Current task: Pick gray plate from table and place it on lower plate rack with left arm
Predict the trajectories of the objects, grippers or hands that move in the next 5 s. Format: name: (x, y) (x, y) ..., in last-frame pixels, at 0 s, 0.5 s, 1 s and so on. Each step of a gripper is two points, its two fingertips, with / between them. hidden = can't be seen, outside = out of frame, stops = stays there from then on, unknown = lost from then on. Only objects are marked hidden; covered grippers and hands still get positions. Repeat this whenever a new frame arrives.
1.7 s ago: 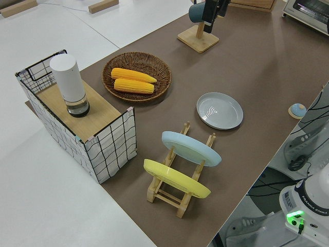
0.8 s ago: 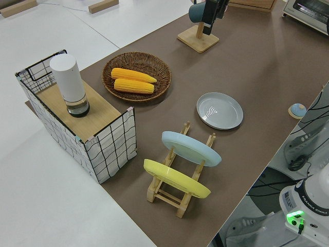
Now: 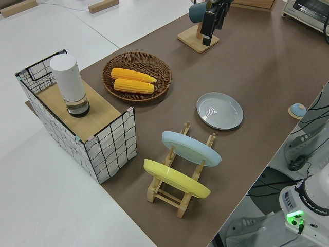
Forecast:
gray plate: (220, 111) (220, 111) (220, 111) (220, 111) (220, 111) (220, 111) (220, 111) (218, 109) (215, 107) (212, 104) (212, 102)
black robot gripper: (206, 45)/(218, 29) (203, 65)/(215, 49) (200, 86)/(211, 70) (202, 103)/(212, 88) (208, 120)/(217, 105) (211, 127)/(217, 114) (213, 130)/(217, 122) (211, 127)/(214, 120) (209, 120)/(211, 115) (206, 114)/(208, 111) (207, 108)/(208, 105)

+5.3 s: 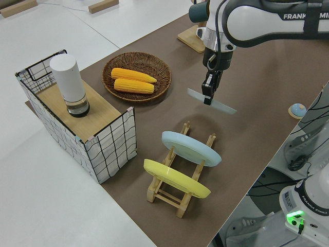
gray plate: (212, 101) (211, 109) (210, 116) (208, 121) (206, 122) (204, 123) (203, 124) stops
black robot gripper: (207, 104)/(209, 101) (208, 108)/(209, 105) (208, 112)/(209, 108) (208, 114)/(209, 111) (207, 115)/(208, 111) (206, 113)/(208, 109) (208, 106)/(212, 96) (209, 98)/(216, 84) (206, 79)/(215, 62) (204, 61)/(213, 42) (201, 57)/(213, 39)

